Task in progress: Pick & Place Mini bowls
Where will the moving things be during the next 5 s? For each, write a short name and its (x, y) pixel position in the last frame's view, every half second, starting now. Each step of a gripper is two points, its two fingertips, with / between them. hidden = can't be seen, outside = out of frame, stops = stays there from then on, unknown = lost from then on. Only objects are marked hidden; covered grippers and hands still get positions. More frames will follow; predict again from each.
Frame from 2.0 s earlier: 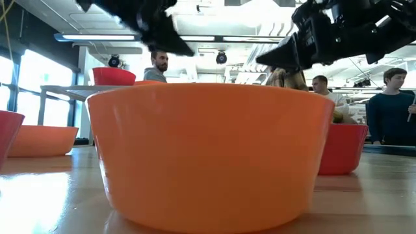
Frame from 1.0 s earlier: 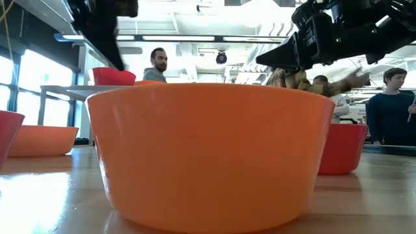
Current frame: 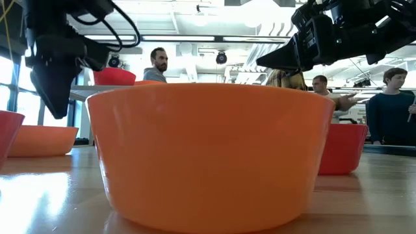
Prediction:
orange mini bowl: (38, 140) (52, 138) (67, 136) (99, 137) (109, 141) (109, 142) (109, 142) (109, 142) (104, 142) (112, 120) (130, 82)
robot's left gripper: (60, 119)/(62, 117) (57, 130)/(60, 130) (81, 131)/(81, 131) (118, 122)/(118, 122) (124, 111)/(129, 106) (95, 103)/(98, 100) (84, 119)/(93, 117) (92, 134)/(97, 132) (95, 134)/(96, 133) (119, 105)/(119, 105) (147, 38)/(147, 38)

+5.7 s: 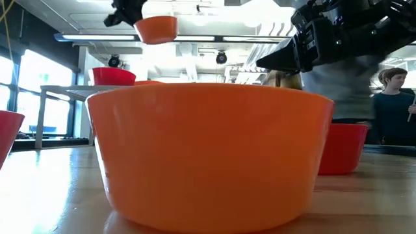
orange mini bowl: (156, 30) (152, 51) (150, 70) (150, 78) (150, 86) stops
robot's left gripper: (147, 34)/(147, 34) (141, 61)/(141, 61) (139, 68)/(139, 68) (140, 78)/(140, 78) (137, 79)/(141, 78) (138, 59)/(141, 58) (161, 33)/(161, 33) (172, 35)/(172, 35) (165, 41)/(165, 41) stops
robot's right gripper: (257, 63)/(257, 63) (257, 63)/(257, 63) (257, 63)/(257, 63) (257, 64)/(257, 64) (257, 64)/(257, 64) (257, 63)/(257, 63) (257, 64)/(257, 64) (257, 66)/(257, 66) (289, 83)/(290, 86) (323, 82)/(325, 89) (347, 111)/(358, 121)

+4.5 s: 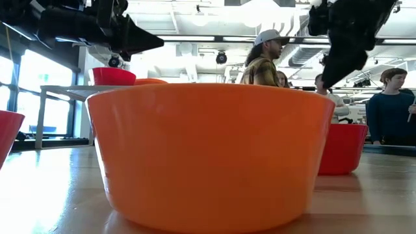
red mini bowl: (322, 149) (322, 149) (329, 149) hidden hidden hidden hidden hidden (170, 92) (159, 83) (148, 73)
robot's left gripper: (165, 41)/(165, 41) (164, 42)/(164, 42) (166, 47)/(166, 47) (165, 47)/(165, 47) (163, 48)/(163, 48) (155, 57)/(155, 57) (161, 77)/(151, 78) (167, 82)/(156, 87) (160, 84)/(148, 90) (140, 92)/(140, 92) (131, 72)/(131, 72)
robot's right gripper: (323, 82)/(325, 89) (347, 111)/(358, 121) (348, 145)/(353, 149) (331, 138)/(331, 138) (268, 110)/(268, 110) (240, 104)/(240, 104) (217, 108)/(217, 108) (207, 102)/(207, 102) (194, 92)/(194, 92) (185, 82)/(186, 84) (216, 51)/(217, 57)

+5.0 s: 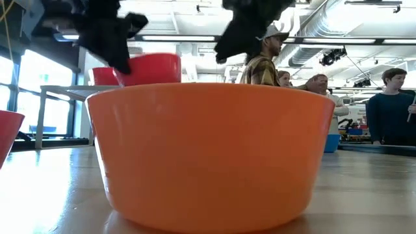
red mini bowl: (148, 73) (140, 36) (121, 44) (113, 62) (112, 70) (112, 77) stops
robot's left gripper: (131, 72)/(131, 72) (135, 25)/(135, 25) (121, 32)/(121, 32) (116, 57)/(116, 57) (116, 64)/(116, 63) (115, 64)/(116, 62) (139, 38)/(139, 38) (175, 28)/(175, 28) (169, 40)/(169, 40) stops
robot's right gripper: (216, 51)/(217, 57) (244, 68)/(244, 69) (244, 68)/(244, 68) (242, 65)/(242, 65) (242, 65)/(242, 65) (242, 65)/(242, 65) (241, 66)/(241, 66) (240, 67)/(240, 67) (333, 81)/(328, 87) outside outside

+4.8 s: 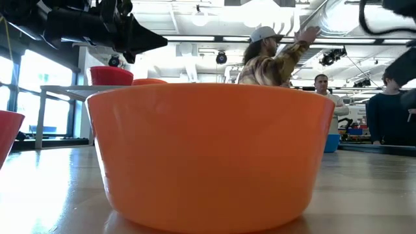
robot's left gripper: (168, 41)/(168, 41) (168, 41)/(168, 41) (168, 41)/(168, 41) (168, 42)/(168, 42) (168, 42)/(168, 42) (168, 45)/(168, 45) (168, 45)/(168, 45) (167, 49)/(167, 49) (166, 53)/(166, 52) (169, 75)/(169, 75) (179, 98)/(176, 95)
robot's right gripper: outside outside outside outside (265, 100)/(265, 101) (221, 122)/(221, 122) (217, 133)/(218, 134) (209, 107)/(212, 110) (215, 80)/(215, 80) (253, 77)/(253, 77) (264, 81)/(264, 81)

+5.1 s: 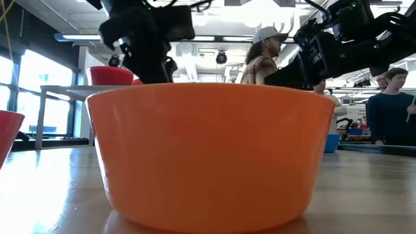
blue mini bowl: hidden hidden hidden hidden hidden (178, 37) (150, 39) hidden hidden hidden hidden
robot's left gripper: (177, 108)/(173, 106) (176, 134)/(172, 135) (176, 133)/(176, 134) (171, 145)/(169, 147) (191, 85)/(191, 85) (184, 26)/(184, 26) (147, 45)/(147, 45) (128, 66)/(128, 66) (121, 78)/(121, 78) (118, 77)/(121, 77) (121, 53)/(122, 53)

